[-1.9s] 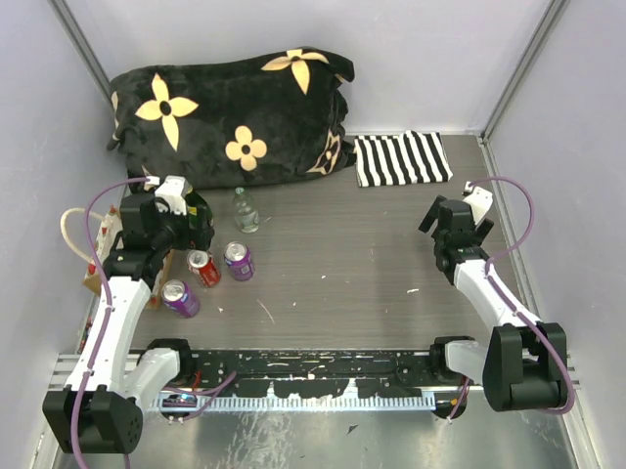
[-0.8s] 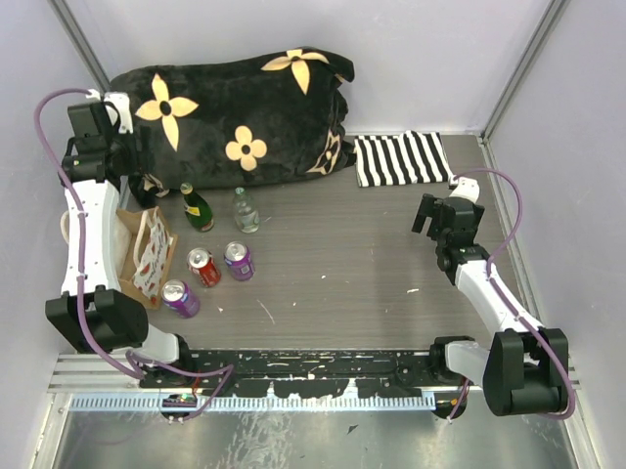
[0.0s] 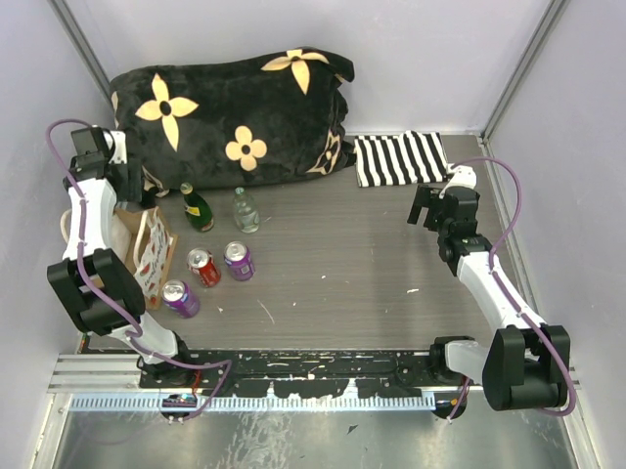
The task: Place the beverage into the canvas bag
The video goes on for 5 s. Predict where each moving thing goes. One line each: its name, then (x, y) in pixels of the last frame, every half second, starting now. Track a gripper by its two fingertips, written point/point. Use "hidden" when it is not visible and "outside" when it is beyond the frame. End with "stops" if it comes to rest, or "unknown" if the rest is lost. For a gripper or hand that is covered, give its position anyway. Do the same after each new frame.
brown canvas bag: (132, 256) (132, 256) (132, 256) (132, 256) (132, 256) (132, 256) (132, 256) (134, 257) (126, 201) (157, 125) (291, 155)
left gripper: (126, 204)/(141, 201) (117, 210)/(133, 208) (121, 210)/(137, 208) (122, 208)/(138, 207) (116, 206)/(132, 206) (109, 209)/(125, 210) (106, 213)/(121, 215) (108, 218)/(116, 219) (94, 171)/(99, 168) (116, 105)/(121, 98) (248, 126)/(252, 120)

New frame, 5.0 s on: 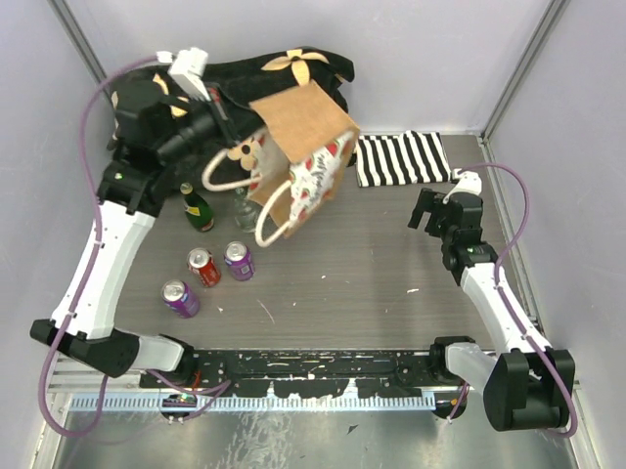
brown canvas bag: (302, 158) (309, 221) (309, 269) (311, 275) (311, 276) (311, 276) (313, 274) (319, 268) stops
left gripper: (259, 128)/(263, 122) (289, 183)/(293, 178) (296, 223)/(302, 217) (296, 221)/(321, 217) (280, 181)/(302, 179) (269, 226)/(290, 225) (275, 242)/(291, 245) (276, 245)/(283, 245) (270, 248)/(276, 248) (265, 253)/(273, 254) (256, 234)/(276, 232)
right gripper: (412, 227)/(428, 234) (415, 229)/(431, 235) (415, 232)/(432, 237) (414, 235)/(432, 242) (409, 212)/(429, 219) (361, 221)/(388, 227) (350, 242)/(371, 245) (358, 232)/(365, 234) (369, 229)/(376, 231) (367, 230)/(375, 232) (359, 218)/(384, 220)

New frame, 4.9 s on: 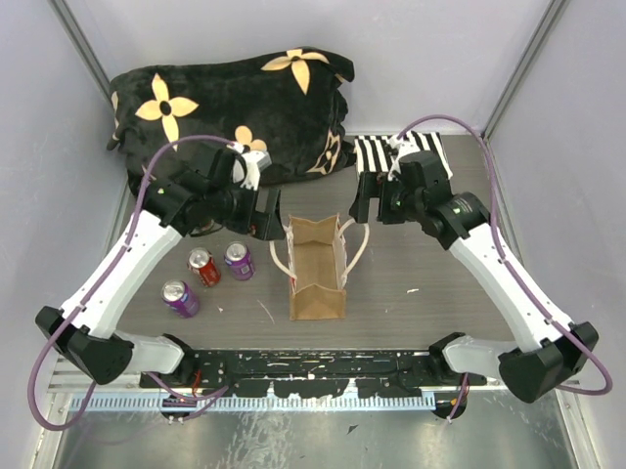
green glass bottle: (198, 209) (198, 209) (198, 209) (198, 209) (198, 209) (198, 213) (193, 178) (252, 144) (303, 207) (323, 225) (328, 230)
left gripper: (264, 239)/(285, 238) (193, 194)/(212, 188) (190, 215)/(206, 212) (191, 206)/(207, 202) (192, 207)/(206, 202) (192, 208)/(205, 202) (185, 171)/(198, 166) (240, 137)/(253, 127) (297, 196)/(315, 191) (318, 216)/(337, 211) (323, 225)/(342, 218)
right gripper: (356, 220)/(381, 222) (380, 202)/(403, 205) (379, 215)/(401, 218) (379, 215)/(401, 219) (379, 217)/(401, 220) (379, 221)/(400, 224) (378, 223)/(399, 226) (377, 226)/(397, 228) stops

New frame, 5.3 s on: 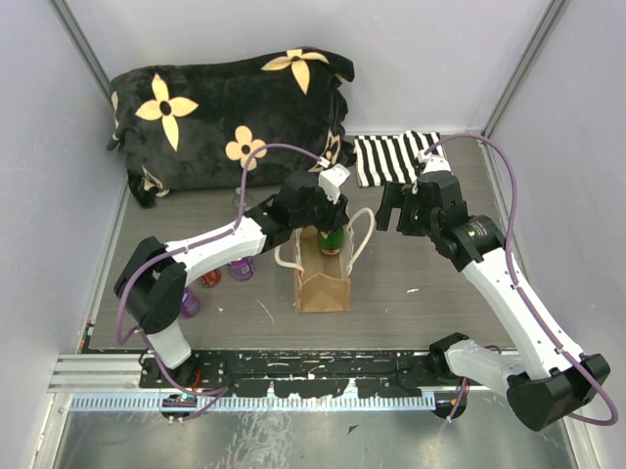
left gripper: (327, 231)/(345, 223) (327, 233)/(345, 225) (327, 235)/(346, 227) (325, 232)/(344, 232) (315, 224)/(333, 233) (287, 211)/(303, 216) (252, 201)/(268, 202) (240, 200)/(257, 199) (258, 210)/(277, 203) (278, 227)/(294, 219) (284, 233)/(293, 228)
right gripper: (379, 229)/(400, 233) (380, 230)/(401, 233) (381, 230)/(402, 233) (382, 231)/(403, 234) (382, 231)/(403, 234) (377, 206)/(398, 210) (351, 187)/(374, 189) (316, 210)/(336, 207) (315, 228)/(336, 224) (320, 234)/(339, 230) (321, 232)/(337, 229)

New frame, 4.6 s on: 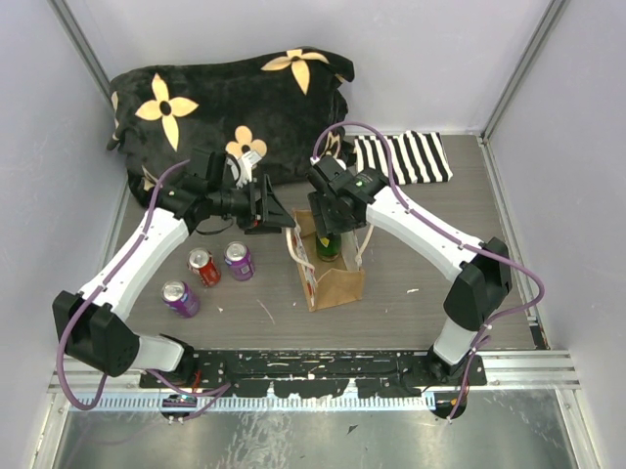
left gripper: (282, 232)/(295, 225) (285, 233)/(292, 229) (287, 234)/(291, 231) (287, 235)/(291, 232) (288, 235)/(291, 233) (287, 235)/(292, 232) (277, 226)/(291, 221) (241, 199)/(259, 193) (237, 203)/(252, 201) (236, 204)/(248, 202) (236, 195)/(247, 191)
right gripper: (321, 235)/(339, 232) (322, 231)/(337, 228) (322, 228)/(335, 226) (323, 227)/(337, 225) (325, 230)/(339, 228) (326, 232)/(340, 230) (326, 227)/(346, 228) (338, 199)/(357, 202) (354, 199)/(373, 203) (359, 200)/(378, 204) (358, 202)/(377, 206)

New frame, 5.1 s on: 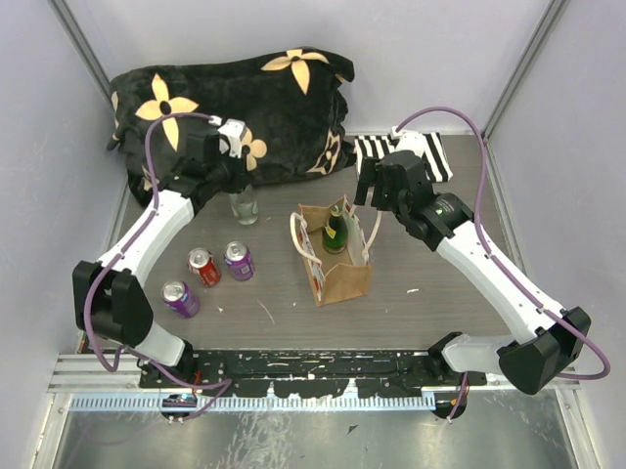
clear glass bottle: (243, 201) (276, 163) (305, 191) (313, 231) stops
left gripper: (236, 191)/(247, 188) (264, 157)/(277, 148) (294, 180)/(308, 172) (305, 214)/(320, 209) (308, 224)/(323, 220) (309, 236)/(323, 231) (306, 236)/(320, 232) (302, 237)/(323, 242) (306, 226)/(326, 232) (242, 225)/(260, 232) (220, 240)/(238, 252)
right gripper: (358, 203)/(377, 207) (361, 208)/(379, 212) (363, 210)/(382, 214) (364, 211)/(382, 215) (367, 212)/(385, 217) (371, 214)/(388, 219) (372, 214)/(389, 219) (372, 214)/(389, 219) (371, 214)/(389, 219) (369, 216)/(387, 220) (364, 219)/(381, 223)

